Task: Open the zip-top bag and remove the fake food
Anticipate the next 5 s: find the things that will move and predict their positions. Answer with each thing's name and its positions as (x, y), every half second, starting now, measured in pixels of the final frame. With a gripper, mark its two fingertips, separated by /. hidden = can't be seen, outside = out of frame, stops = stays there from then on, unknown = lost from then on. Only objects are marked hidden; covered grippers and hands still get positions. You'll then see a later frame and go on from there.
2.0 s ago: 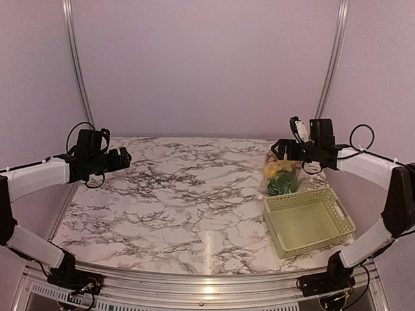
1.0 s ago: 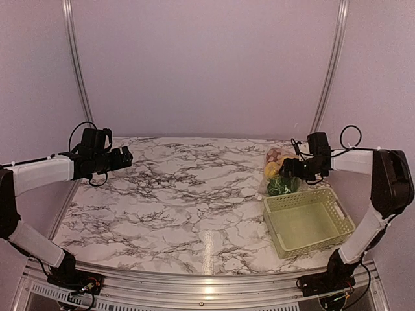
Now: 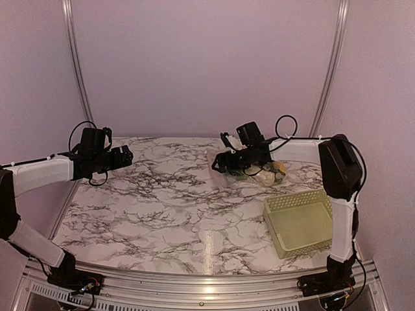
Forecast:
clear zip-top bag: (248, 169) (248, 169) (248, 169) (247, 168) (237, 167) (197, 160) (190, 173) (189, 180) (189, 182) (191, 182) (192, 181)
fake bok choy: (251, 172) (250, 172) (250, 172) (247, 171) (235, 170) (198, 167) (193, 181) (190, 188) (189, 190) (190, 189) (189, 187)
long green cucumber: (259, 170) (259, 170) (259, 170) hidden (242, 172) (195, 180) (190, 195) (188, 206) stops
orange-yellow fake mango: (278, 167) (278, 167) hidden hidden hidden hidden hidden (191, 216) (191, 215) (191, 214) (188, 212)
yellow fake lemon: hidden hidden hidden (252, 155) hidden hidden hidden (167, 200) (168, 200) (168, 199) (167, 196)
brown fake potato: hidden hidden hidden (267, 152) hidden hidden hidden (173, 211) (174, 210) (172, 210) (169, 208)
robot's left gripper: (111, 162)/(132, 155) (111, 161)/(132, 154) (111, 160)/(132, 153) (111, 160)/(132, 153) (108, 161)/(129, 153) (115, 145)/(132, 143) (134, 149)/(145, 161) (140, 148)/(151, 162) (149, 142)/(153, 149) (151, 146)/(151, 146) (156, 142)/(156, 142)
robot's right gripper: (212, 168)/(228, 166) (200, 162)/(217, 152) (208, 178)/(222, 164) (216, 175)/(221, 168) (206, 157)/(206, 156) (193, 136)/(193, 135) (190, 149)/(190, 149) (189, 152)/(189, 152) (189, 157)/(189, 157) (194, 149)/(196, 141) (167, 131)/(170, 116)

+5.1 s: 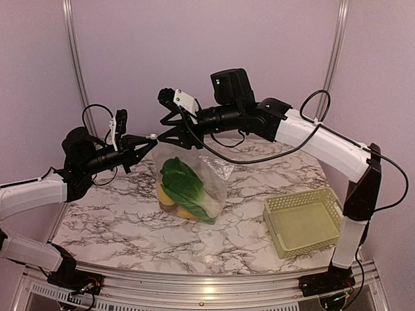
clear zip-top bag: (193, 181) (193, 181) (193, 181) (192, 181) (188, 180) (179, 177) (176, 176) (180, 177) (180, 177) (177, 173) (159, 164)
fake bok choy: (189, 186) (189, 186) (189, 186) (188, 186) (185, 186) (176, 185) (172, 185) (173, 185) (173, 184) (171, 182) (151, 176)
long green cucumber: (187, 205) (187, 205) (187, 205) (187, 205) (185, 206) (174, 204) (169, 202) (170, 201) (170, 201) (169, 197) (160, 182)
orange-yellow fake mango: (187, 212) (187, 212) (187, 212) (187, 212) (185, 213) (175, 210) (169, 208) (171, 208) (171, 208) (171, 207) hidden
yellow fake lemon: (166, 195) (166, 195) (166, 195) (166, 197) (165, 199) (155, 195) (151, 192) (153, 191) (153, 191) (154, 190) hidden
brown fake potato: (169, 207) (169, 207) (169, 207) (168, 208) (167, 209) (159, 205) (155, 202) (156, 200) (156, 200) (156, 199) hidden
robot's left gripper: (157, 142)/(157, 142) (158, 143)/(158, 143) (159, 144)/(159, 144) (157, 145)/(157, 145) (151, 144)/(151, 144) (139, 136)/(139, 136) (137, 135)/(137, 135) (149, 140)/(149, 140) (150, 141)/(150, 141) (150, 129)/(150, 129) (144, 113)/(149, 113)
robot's right gripper: (159, 139)/(162, 124) (155, 145)/(158, 134) (154, 141)/(155, 136) (157, 142)/(158, 140) (182, 144)/(182, 143) (210, 149)/(210, 148) (216, 155)/(217, 151) (195, 135)/(200, 123) (182, 148)/(185, 139) (175, 143)/(175, 143) (154, 136)/(154, 136)

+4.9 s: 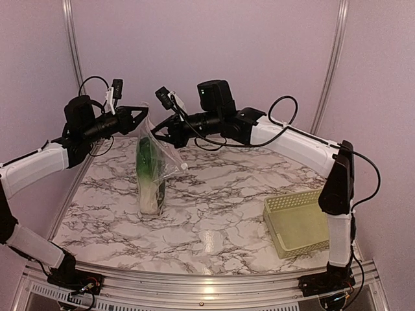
clear zip-top bag: (157, 163) (170, 169) (174, 170) (172, 170) (164, 167) (141, 153) (162, 171) (171, 177) (171, 177) (171, 178) (170, 181)
fake bok choy: (149, 175) (161, 181) (165, 182) (164, 182) (160, 179) (137, 166) (155, 176) (160, 181) stops
long green cucumber: (160, 181) (155, 186) (156, 187) (156, 187) (152, 185) (134, 170) (141, 175) (147, 178) stops
robot's left gripper: (146, 110)/(149, 111) (139, 123)/(149, 119) (171, 133)/(184, 129) (172, 135)/(177, 134) (142, 124)/(142, 124) (127, 112)/(127, 112) (174, 147)/(174, 147) (193, 150)/(193, 150) (196, 149)/(196, 149) (199, 150)/(199, 150) (202, 156)/(202, 156)
robot's right gripper: (151, 135)/(151, 135) (184, 147)/(184, 147) (184, 138)/(184, 138) (179, 139)/(179, 139) (184, 137)/(184, 137) (150, 134)/(150, 134) (200, 166)/(203, 167) (209, 152)/(214, 151) (191, 179)/(196, 179) (180, 166)/(191, 170) (180, 168)/(195, 175)

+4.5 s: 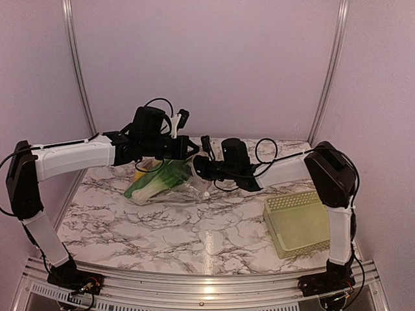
fake bok choy: (161, 181) (161, 184) (162, 186) (165, 187) (168, 188) (172, 187) (178, 186) (183, 185) (185, 179) (195, 170) (221, 152)
long green cucumber: (147, 179) (147, 181) (147, 182) (150, 182) (154, 182) (156, 183) (158, 184) (159, 186) (162, 184) (166, 183) (170, 185)
orange-yellow fake mango: (140, 176) (140, 177) (140, 177) (141, 178) (142, 179) (141, 181) (139, 184) (136, 186) (140, 186) (141, 186) (138, 188)
yellow fake lemon: (158, 165) (158, 166) (158, 168) (162, 169) (166, 169) (167, 170) stops
robot's left gripper: (199, 150)/(199, 150) (202, 156)/(202, 156) (206, 160)/(206, 160) (177, 151)/(190, 149) (131, 154)/(147, 145) (149, 167)/(157, 163) (148, 168)/(148, 168) (135, 170)/(135, 170) (137, 168)/(137, 168) (142, 167)/(142, 167) (136, 167)/(136, 167)
robot's right gripper: (180, 166)/(191, 170) (180, 168)/(195, 175) (182, 173)/(188, 177) (190, 176)/(190, 176) (191, 175)/(191, 175) (191, 174)/(191, 174) (194, 175)/(194, 175) (206, 173)/(206, 173) (211, 158)/(211, 158) (205, 157)/(205, 157) (227, 144)/(227, 144)

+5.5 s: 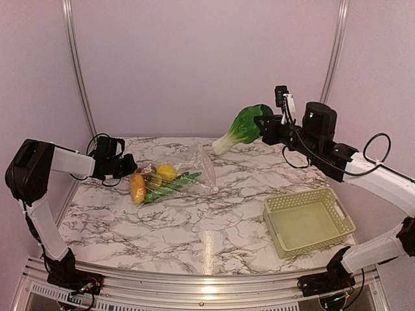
fake bok choy: (244, 128) (293, 160) (283, 196) (284, 203) (275, 193) (268, 195) (265, 211) stops
pale green perforated basket: (307, 221) (307, 221) (285, 220) (271, 219) stops
robot's right gripper: (255, 118)/(255, 118) (305, 145)/(305, 145) (307, 182)/(307, 182) (299, 183)/(299, 183) (288, 173)/(288, 173) (280, 178)/(280, 178) (277, 180)/(292, 187) (272, 157)/(288, 160) (232, 144)/(242, 144) (220, 157)/(224, 157) (206, 175)/(208, 173)

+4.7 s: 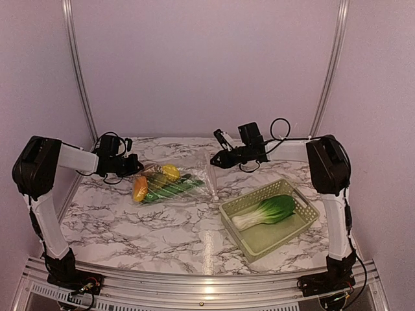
clear zip-top bag: (176, 179) (171, 183) (170, 184) (168, 185) (164, 180) (163, 176) stops
long green cucumber: (174, 190) (170, 192) (168, 194) (168, 192) (169, 179) (187, 179) (219, 175) (242, 179) (260, 189) (269, 210) (275, 228)
orange-yellow fake mango: (140, 189) (139, 188) (139, 187) (138, 187) (134, 185) (132, 186) stops
olive-green fake fruit: (156, 181) (157, 181) (157, 181) (157, 181) (152, 181) (149, 182) stops
robot's left gripper: (143, 167)/(143, 167) (144, 166)/(144, 166) (147, 166)/(147, 166) (146, 165)/(146, 165) (138, 164)/(138, 164) (136, 165)/(136, 165) (133, 164)/(133, 164) stops
robot's right gripper: (210, 163)/(214, 162) (197, 190)/(201, 185) (190, 196)/(194, 185) (192, 198)/(194, 192) (192, 187)/(193, 184) (210, 186)/(211, 184) (244, 191)/(246, 189) (263, 194)/(266, 193) (264, 216)/(267, 217) (276, 229)/(279, 231) (268, 215)/(281, 228)

